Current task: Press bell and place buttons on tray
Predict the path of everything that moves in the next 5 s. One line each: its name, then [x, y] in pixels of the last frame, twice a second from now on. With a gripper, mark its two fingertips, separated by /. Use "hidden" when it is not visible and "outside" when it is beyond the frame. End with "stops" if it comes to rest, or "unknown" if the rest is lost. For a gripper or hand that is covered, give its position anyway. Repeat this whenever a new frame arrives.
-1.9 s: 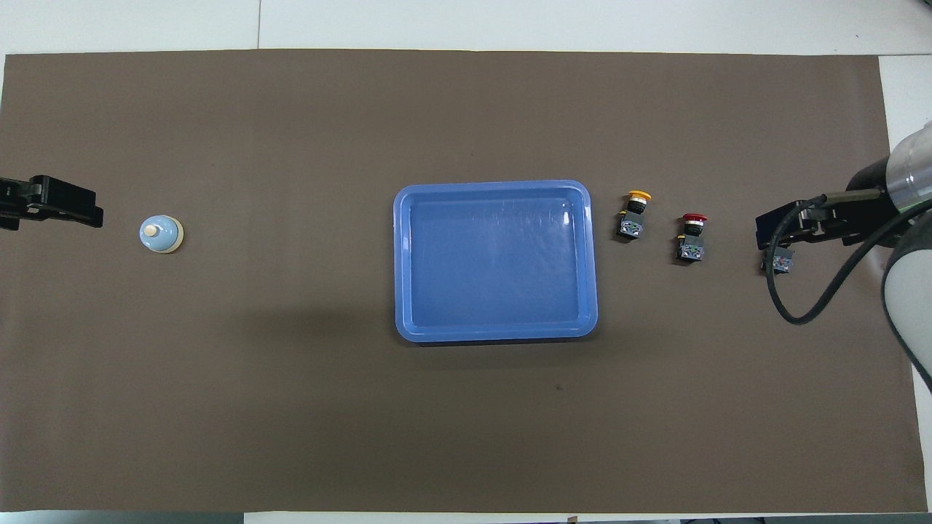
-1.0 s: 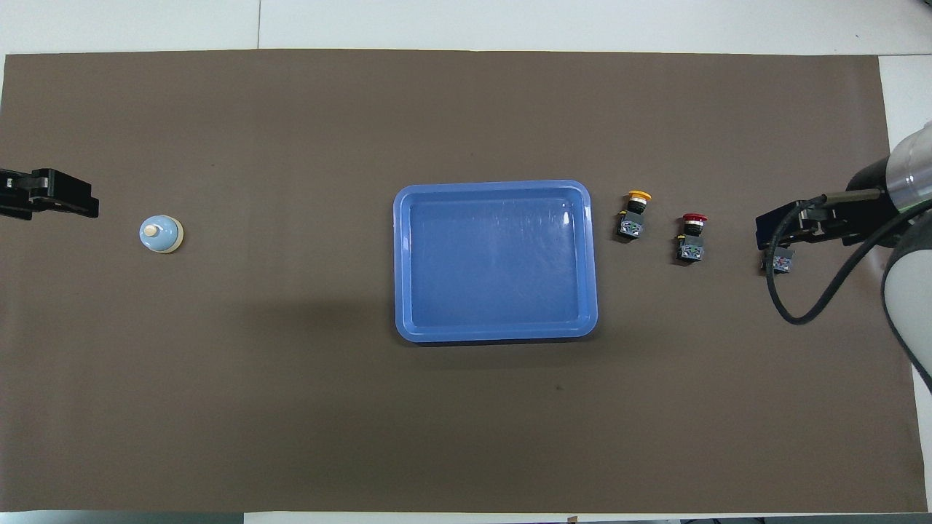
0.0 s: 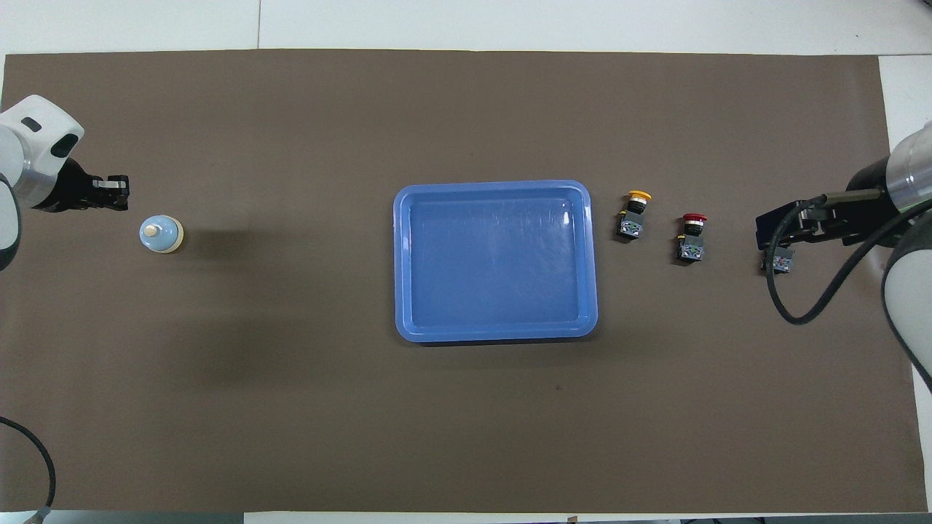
left gripper: [125, 195]/[125, 204] [148, 217]/[148, 223] [150, 216]/[150, 222] [131, 197]/[137, 212] [104, 204]/[109, 221] [110, 215]/[115, 232] [109, 219]/[113, 237] [99, 239]/[105, 258] [106, 246]/[111, 263] [105, 238]/[111, 256] [106, 232]/[112, 249]
right gripper: [757, 226]/[759, 242] [757, 226]/[759, 242] [757, 226]/[759, 242] [757, 226]/[759, 242] [757, 226]/[759, 242] [757, 231]/[759, 247] [756, 234]/[757, 250] [726, 227]/[731, 241] [620, 221]/[642, 227] stops

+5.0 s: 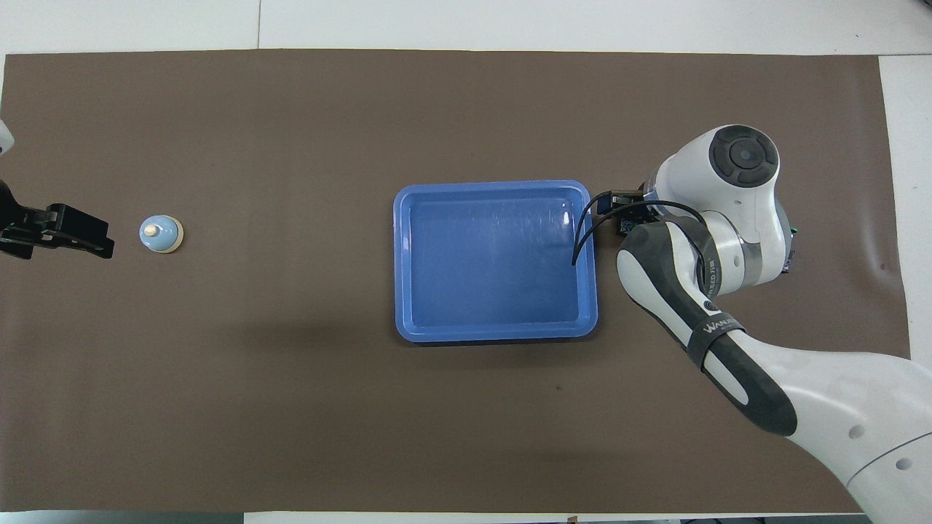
yellow-capped push button: [633, 215] [633, 214] hidden hidden hidden [540, 247] stops
right gripper: [615, 220]/[648, 226] [616, 218]/[642, 224] [580, 197]/[606, 203] [536, 218]/[563, 224] [527, 249]/[552, 255] [517, 223]/[553, 230] [642, 186]/[675, 192] [672, 205]/[708, 211] [674, 233]/[710, 239] [678, 244]/[705, 249] [596, 207]/[623, 211]

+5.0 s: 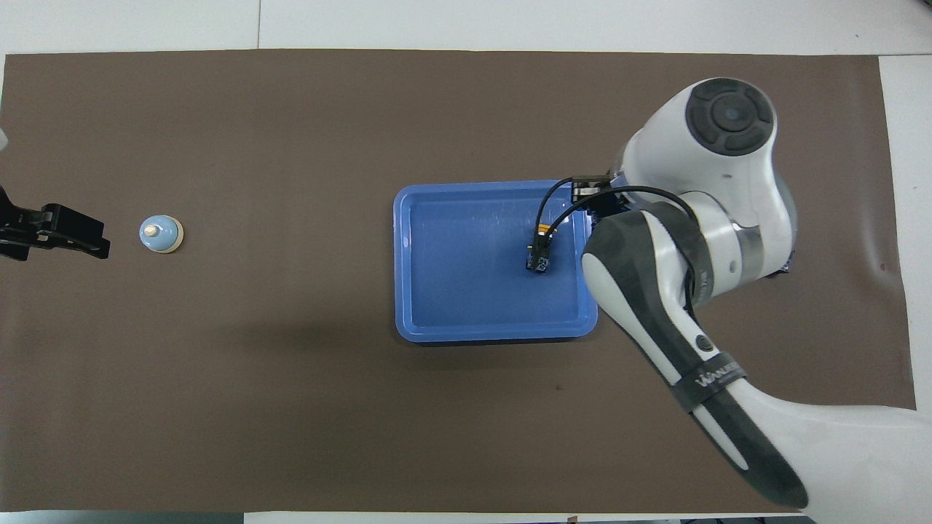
green-capped push button: [779, 250] [779, 250] [779, 250] [779, 250] [779, 250] [779, 250] [779, 250] [778, 250] [756, 246] [630, 225] hidden
right gripper: [590, 204]/[616, 208] [480, 238]/[506, 242] [479, 255]/[504, 258] [477, 240]/[513, 244] [646, 223]/[676, 227] [777, 217]/[806, 222] [761, 249]/[797, 253] [754, 255]/[792, 260] [744, 254]/[769, 257] [617, 231]/[643, 235] [470, 238]/[497, 243]

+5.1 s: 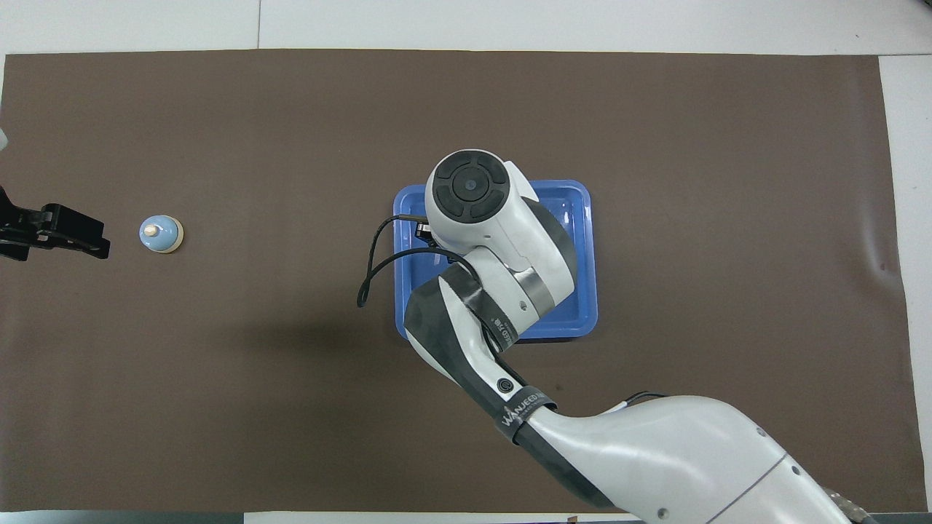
left gripper: [103, 231]/[109, 250] [103, 231]/[109, 250] [103, 231]/[109, 250] [103, 231]/[109, 250] [105, 231]/[110, 250] [94, 220]/[100, 237] [88, 220]/[92, 232] [117, 219]/[119, 227] [148, 224]/[149, 230] [157, 218]/[159, 228] [127, 249]/[131, 265]
right gripper: [438, 242]/[465, 247] [441, 251]/[466, 257] [435, 224]/[473, 233] [552, 181]/[583, 187] [703, 188]/[721, 197] [783, 228]/[784, 244] [785, 238]/[784, 254] [779, 237]/[779, 254] [779, 235]/[779, 252] [774, 233]/[776, 251] [785, 227]/[784, 245]

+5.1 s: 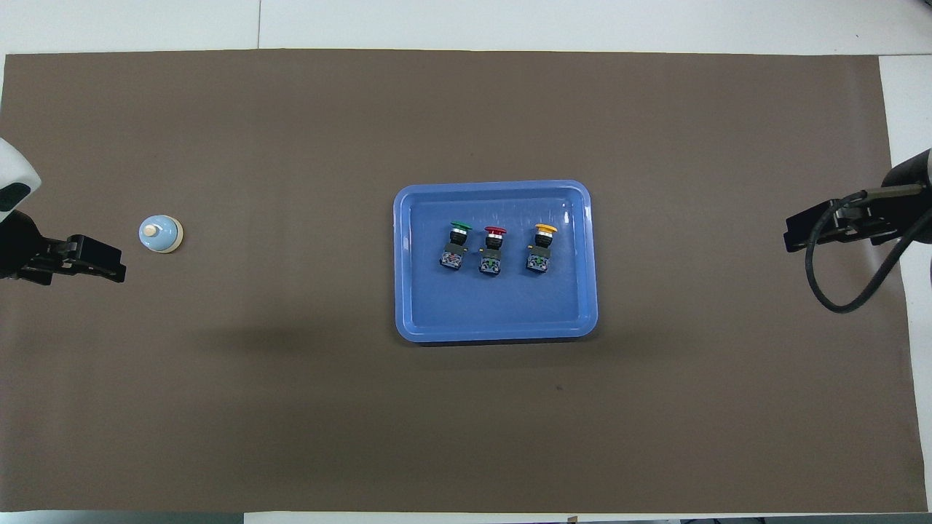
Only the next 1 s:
left gripper: [119, 258]/[124, 275] [118, 251]/[122, 268] [116, 234]/[120, 251]

